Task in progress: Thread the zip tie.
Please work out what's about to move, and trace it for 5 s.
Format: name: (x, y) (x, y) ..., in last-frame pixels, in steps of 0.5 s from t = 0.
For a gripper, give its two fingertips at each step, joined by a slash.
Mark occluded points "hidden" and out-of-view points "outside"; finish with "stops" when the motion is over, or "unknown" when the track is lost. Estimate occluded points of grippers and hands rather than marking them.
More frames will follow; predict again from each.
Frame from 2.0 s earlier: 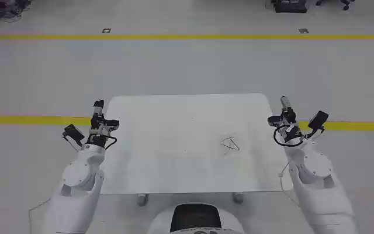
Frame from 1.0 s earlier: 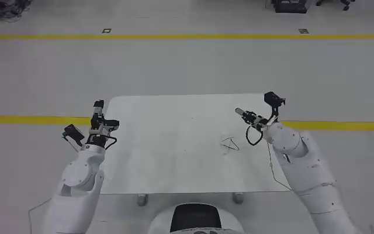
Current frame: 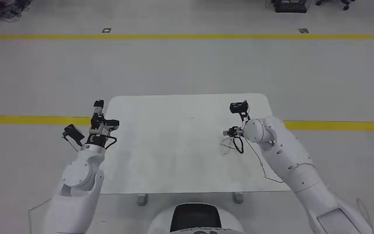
robot's right gripper: (221, 133)/(250, 131) (221, 140)/(249, 135) (220, 144)/(247, 137) (221, 146)/(247, 138) (224, 146)/(241, 141) (228, 144)/(237, 142) (230, 144)/(236, 142) (230, 144)/(236, 142) (233, 144)/(234, 144) (233, 141)/(234, 141) (240, 142)/(241, 142)

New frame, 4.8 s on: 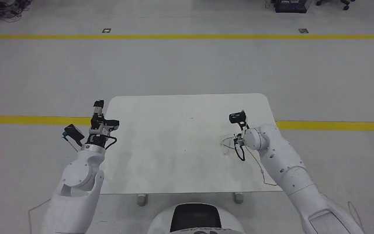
black zip tie: (237, 142) (240, 146) (236, 147) (233, 147) (230, 147) (227, 138) (227, 131) stops
robot's left gripper: (113, 122)/(99, 101) (113, 122)/(99, 101) (113, 122)/(99, 101) (113, 122)/(99, 101) (113, 122)/(99, 101) (113, 122)/(99, 101) (113, 122)/(99, 101) (113, 122)/(99, 101) (113, 122)/(99, 101) (123, 118)/(112, 100) (144, 129)/(150, 120)
robot's right gripper: (237, 140)/(237, 140) (238, 146)/(239, 146) (234, 148)/(234, 148) (232, 148)/(232, 148) (228, 147)/(228, 147) (225, 138)/(225, 138) (227, 128)/(227, 128) stops

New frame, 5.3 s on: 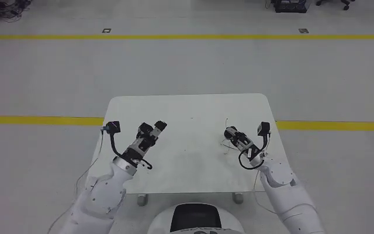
black zip tie: (227, 129) (223, 128) (222, 127) (221, 125) (218, 122) (216, 121) (215, 120) (214, 119) (214, 118) (210, 121) (209, 122)
robot's left gripper: (149, 127)/(163, 124) (163, 126)/(193, 137) (174, 128)/(206, 151) (184, 131)/(213, 159) (187, 127)/(214, 153) (188, 124)/(212, 150) (185, 117)/(208, 143) (188, 117)/(210, 144) (191, 119)/(210, 141) (196, 121)/(210, 139) (195, 121)/(208, 137)
robot's right gripper: (226, 127)/(226, 128) (222, 127)/(222, 127) (221, 125)/(221, 125) (220, 124)/(220, 124) (217, 120)/(217, 120) (215, 119)/(215, 119) (214, 118)/(214, 118) (213, 118)/(213, 118) (213, 117)/(213, 117) (209, 120)/(209, 120) (208, 121)/(209, 121)

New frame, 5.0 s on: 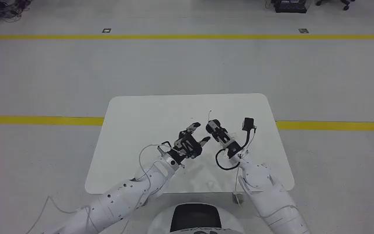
black zip tie: (209, 122) (209, 122) (209, 122) (209, 122) (209, 122) (209, 122) (209, 122) (207, 121) (206, 121) (205, 123) (203, 126)
robot's left gripper: (195, 121)/(208, 137) (195, 120)/(206, 133) (198, 123)/(206, 132) (200, 124)/(206, 132) (203, 127)/(206, 131) (204, 128)/(207, 131) (206, 130)/(206, 130) (206, 130)/(206, 130) (202, 127)/(202, 127) (199, 127)/(199, 127) (196, 132)/(196, 133)
robot's right gripper: (208, 121)/(209, 121) (209, 121)/(209, 121) (209, 120)/(209, 120) (209, 121)/(209, 121) (209, 121)/(209, 121) (208, 121)/(208, 121) (208, 121)/(208, 121) (209, 118)/(209, 122) (220, 117)/(216, 128) (222, 120)/(216, 132) (228, 123)/(219, 142)

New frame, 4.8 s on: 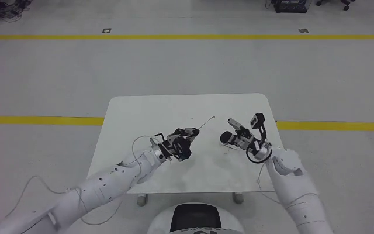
black zip tie: (204, 124) (201, 128) (199, 129) (196, 130) (195, 131) (196, 130) (196, 130) (196, 130) (197, 131) (200, 134) (208, 134)
robot's left gripper: (197, 128)/(197, 129) (193, 132)/(193, 132) (190, 133)/(190, 133) (188, 132)/(188, 133) (185, 134)/(185, 134) (186, 134)/(186, 134) (186, 134)/(186, 134) (186, 134)/(186, 134) (186, 134)/(186, 134) (179, 120)/(186, 149) (179, 115)/(189, 148)
robot's right gripper: (230, 119)/(221, 136) (226, 125)/(218, 145) (225, 130)/(217, 154) (223, 130)/(216, 156) (222, 126)/(214, 153) (212, 125)/(209, 139) (206, 125)/(205, 128) (205, 125)/(205, 126) (205, 125)/(205, 125) (209, 129)/(209, 130) (216, 130)/(216, 131)

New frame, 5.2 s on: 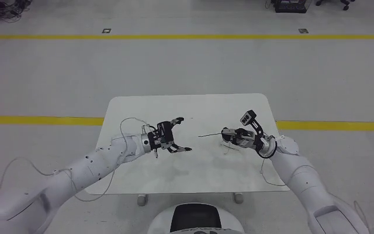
black zip tie: (211, 135) (214, 136) (215, 136) (215, 141) (213, 143) (210, 145) (206, 145) (207, 144) stops
robot's left gripper: (181, 116)/(190, 150) (184, 119)/(197, 151) (191, 125)/(207, 152) (189, 137)/(206, 149) (197, 152)/(208, 149) (200, 154)/(208, 146) (204, 155)/(211, 144) (206, 152)/(210, 136) (206, 149)/(209, 133) stops
robot's right gripper: (221, 131)/(221, 131) (224, 130)/(224, 130) (225, 131)/(225, 132) (226, 137)/(225, 137) (225, 138)/(224, 138) (219, 141)/(219, 141) (216, 141)/(216, 141) stops

